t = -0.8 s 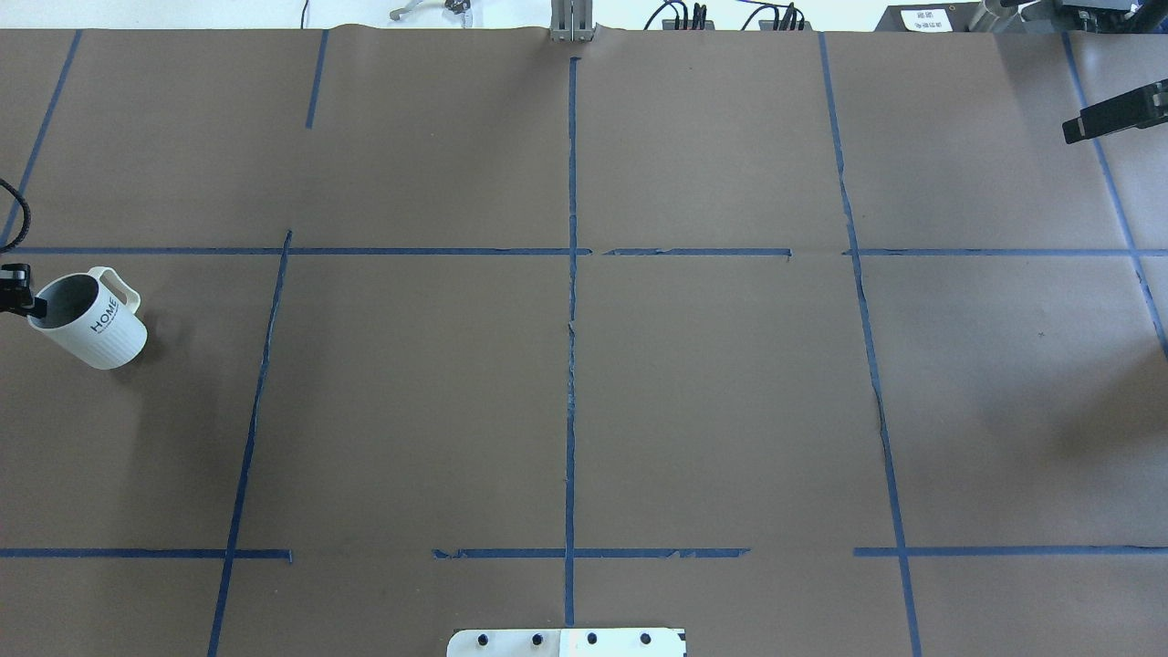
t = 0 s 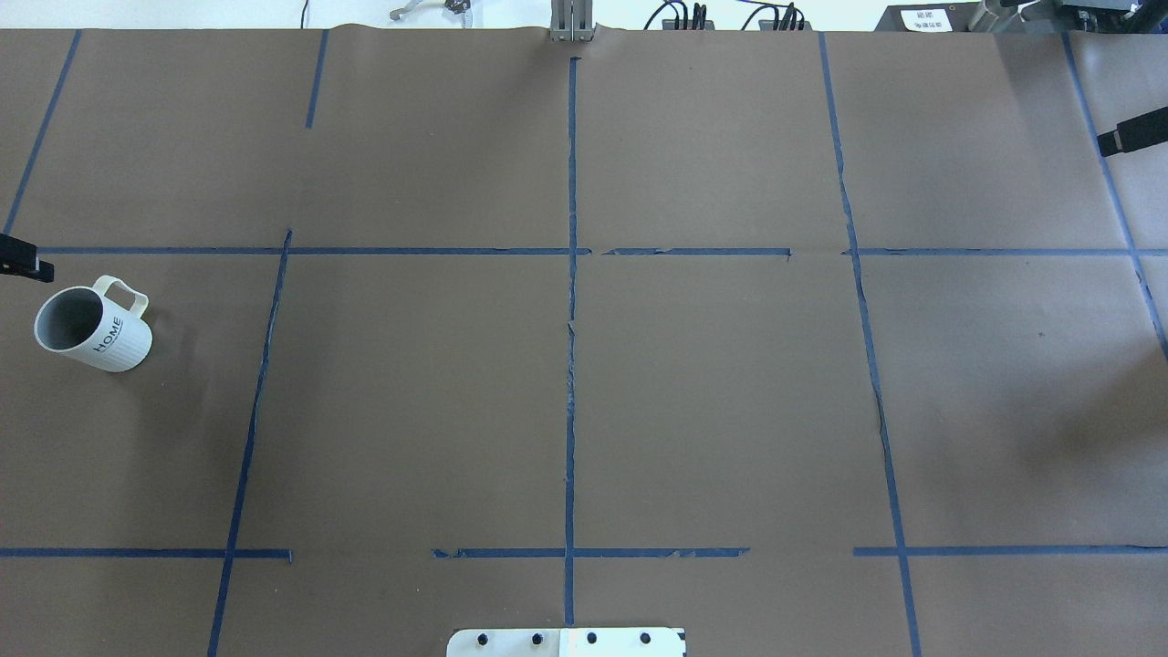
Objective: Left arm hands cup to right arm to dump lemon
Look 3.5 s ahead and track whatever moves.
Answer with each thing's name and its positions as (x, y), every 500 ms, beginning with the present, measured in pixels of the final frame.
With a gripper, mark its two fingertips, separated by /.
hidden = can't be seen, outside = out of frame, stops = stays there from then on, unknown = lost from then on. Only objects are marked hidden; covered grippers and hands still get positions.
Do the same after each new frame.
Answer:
robot's left gripper: outside/(49, 279) outside outside outside outside outside outside outside
robot's right gripper: (1104, 147)/outside outside outside outside outside outside outside outside

